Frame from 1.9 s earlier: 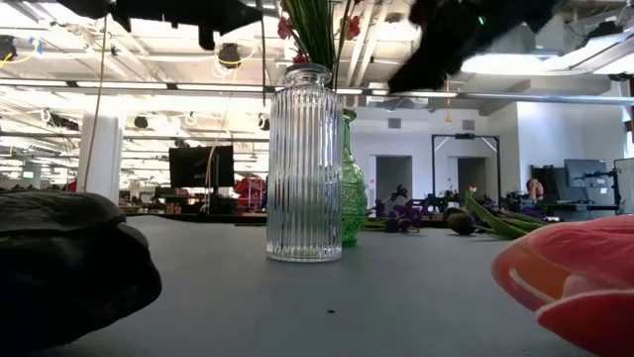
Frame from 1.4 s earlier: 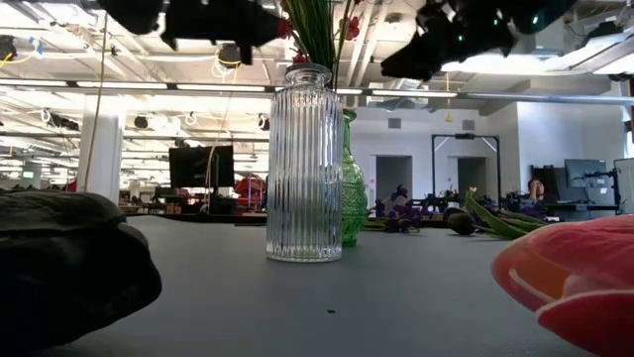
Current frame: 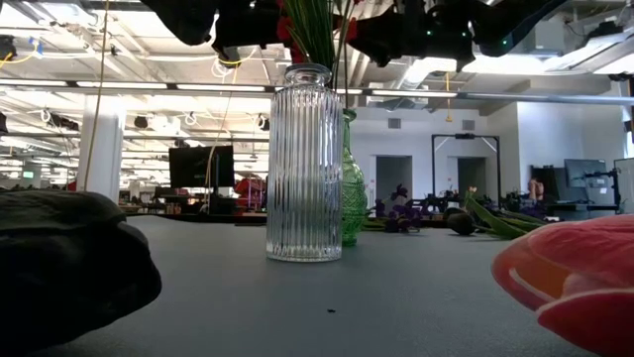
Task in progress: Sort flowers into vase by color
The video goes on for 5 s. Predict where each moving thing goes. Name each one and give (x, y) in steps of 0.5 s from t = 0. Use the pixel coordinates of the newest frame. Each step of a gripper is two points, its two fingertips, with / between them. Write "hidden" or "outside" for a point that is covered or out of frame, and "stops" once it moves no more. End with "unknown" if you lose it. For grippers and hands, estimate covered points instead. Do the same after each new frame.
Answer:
pink tulip with green leaves: (346, 35) (347, 35) (355, 32) (372, 24) (384, 18) hidden hidden (402, 22) (374, 30) (356, 35) (351, 44)
robot's left gripper: (340, 20)/(340, 20) (344, 18)/(344, 18) (344, 26)/(344, 26) (318, 9)/outside (279, 64)/(278, 50) (275, 81)/(273, 65) (282, 65)/(278, 47) stops
robot's right gripper: (345, 26)/(342, 38) (340, 28)/(339, 33) (344, 34)/(344, 34) (368, 2)/(368, 3) outside outside outside outside outside outside (348, 19)/(347, 21)

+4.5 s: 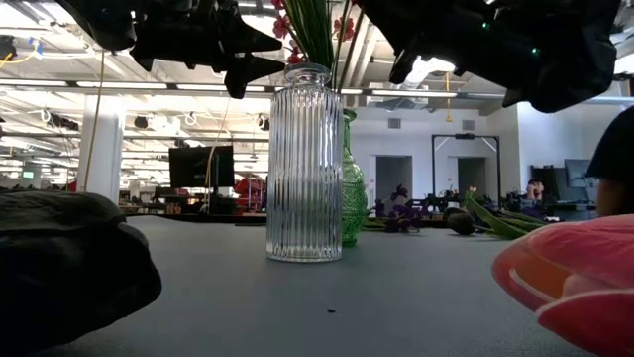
pink tulip with green leaves: (356, 35) (351, 44) (346, 53) (359, 62) (367, 64) (373, 64) stops
pink tulip with green leaves: (573, 283) (573, 283) (573, 283) (573, 283) (573, 283) (573, 283) (573, 283) (573, 283) (571, 255) (566, 186) (566, 124)
robot's right gripper: outside (348, 19)/(347, 21) (344, 35)/(342, 47) (350, 45)/(340, 81) (405, 84)/(395, 114) (498, 108)/(482, 141) (604, 75)/(568, 129) outside outside outside outside

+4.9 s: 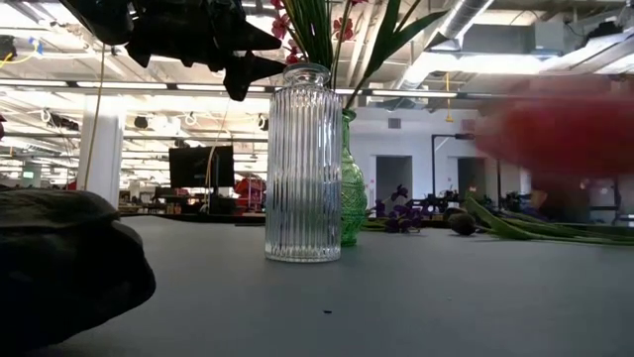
pink tulip with green leaves: (563, 131) (580, 98) (598, 64) (515, 53) (431, 42) (396, 34) (386, 30) (392, 30) (555, 50) (468, 26) (396, 26)
robot's left gripper: (285, 66)/(280, 46) (284, 67)/(280, 47) (285, 68)/(281, 49) (285, 70)/(283, 53) (285, 71)/(283, 55) stops

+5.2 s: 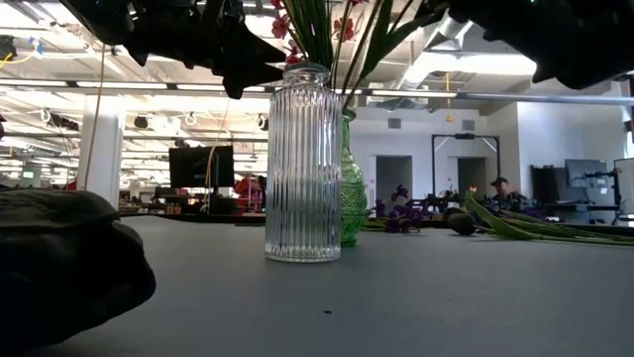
pink tulip with green leaves: (371, 64) (361, 63) (355, 64) (357, 66) (365, 70) (366, 74) (371, 75) stops
pink tulip with green leaves: (367, 30) (357, 34) (351, 41) (357, 50) (363, 52) (356, 52) stops
black tulip with green leaves: (527, 227) (527, 227) (527, 227) (527, 227) (527, 227) (527, 227) (527, 227) (527, 227) (527, 227) (525, 224) (502, 184)
robot's left gripper: (285, 74)/(284, 59) (285, 74)/(284, 59) (285, 75)/(284, 61) (285, 74)/(284, 62) (285, 74)/(284, 62) (285, 74)/(283, 62) (282, 82)/(280, 71) (280, 88)/(276, 75) stops
robot's right gripper: outside outside (343, 24)/(341, 26) (348, 49)/(346, 53) (371, 66)/(363, 79) (407, 89)/(392, 106) (487, 118)/(469, 134) (557, 185)/(548, 188) (555, 216)/(560, 213) (566, 243)/(572, 239) (568, 243)/(568, 243)

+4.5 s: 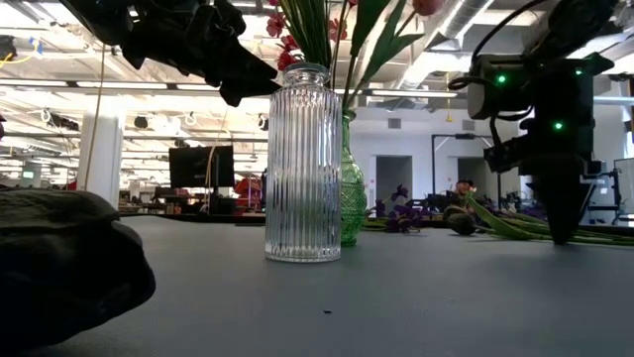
black tulip with green leaves: (527, 227) (504, 187) (480, 147) (540, 58) hidden hidden hidden hidden (380, 14) stops
robot's left gripper: (279, 88)/(276, 76) (279, 88)/(276, 75) (279, 89)/(275, 76) (279, 88)/(276, 76) (280, 86)/(277, 73) (280, 88)/(276, 75) (258, 117)/(251, 102) (220, 141)/(202, 125) (200, 104)/(170, 83) (239, 155)/(189, 145) (258, 159)/(224, 150)
robot's right gripper: (564, 242)/(570, 238) (570, 245)/(571, 245) (516, 163)/(516, 163) (505, 23)/(505, 23) outside outside outside outside outside outside outside

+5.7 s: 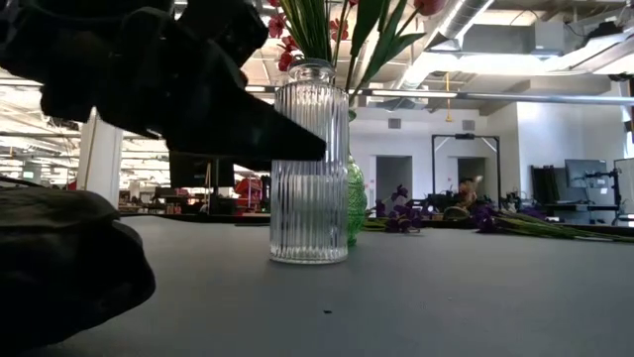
clear ribbed glass vase: (310, 166) (303, 166) (253, 167) (175, 164) (166, 169) (156, 174) (151, 178) stops
black tulip with green leaves: (382, 15) (382, 15) (381, 15) (377, 15) (375, 15) (374, 15) (372, 15) (381, 15) (373, 15) (311, 17) (259, 18)
robot's left gripper: (335, 160)/(322, 152) (338, 158)/(332, 149) (271, 165)/(261, 160) (192, 167)/(186, 164) (186, 175)/(172, 171) (174, 169)/(153, 174) (138, 115)/(111, 105) (177, 19)/outside outside outside outside

